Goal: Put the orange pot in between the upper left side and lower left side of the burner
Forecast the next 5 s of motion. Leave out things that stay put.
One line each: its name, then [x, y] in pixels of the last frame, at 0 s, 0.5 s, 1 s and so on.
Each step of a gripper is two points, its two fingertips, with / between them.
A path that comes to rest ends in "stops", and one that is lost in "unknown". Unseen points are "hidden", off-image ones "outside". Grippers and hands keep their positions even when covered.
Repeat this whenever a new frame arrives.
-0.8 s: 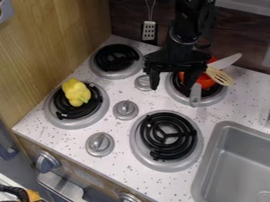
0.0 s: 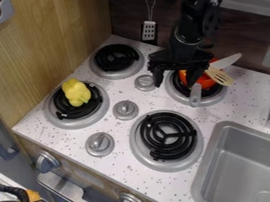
orange pot with grey handle: [198, 76] [198, 76] [198, 76] [198, 76] [199, 76] [198, 76] [199, 77] [196, 83] [181, 88] [160, 82] [139, 74]
beige slotted spatula: [214, 73] [214, 73] [214, 73] [213, 74] [213, 75] [213, 75] [211, 78] [205, 86] [191, 90] [172, 82] [151, 73]
toy knife with yellow handle: [213, 65] [213, 65] [213, 65] [215, 66] [216, 65] [214, 65] [217, 67] [216, 79] [201, 85] [178, 77] [157, 69]
black robot gripper: [158, 87]/[189, 86] [165, 78]/[195, 76] [168, 75]/[197, 73] [167, 79]/[195, 76] [167, 84]/[195, 78] [168, 88]/[196, 81] [175, 88]/[189, 84] [175, 92]/[182, 88] [160, 95]/[167, 92] [140, 90]/[147, 87] [121, 80]/[127, 77]

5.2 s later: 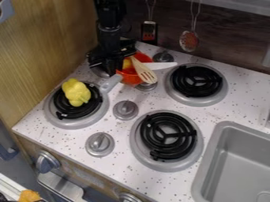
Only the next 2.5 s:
orange pot with grey handle: [131, 71] [126, 77] [124, 82] [121, 85] stops
beige slotted spatula: [143, 70] [138, 76] [136, 81] [137, 85] [138, 82] [138, 82]
toy knife with yellow handle: [148, 66] [143, 72] [140, 77] [139, 80] [138, 78] [138, 78]
black robot gripper: [113, 77]/[119, 74] [108, 83]/[114, 80] [106, 86]/[112, 83] [103, 90]/[118, 87] [100, 92]/[126, 86] [103, 82]/[129, 78]

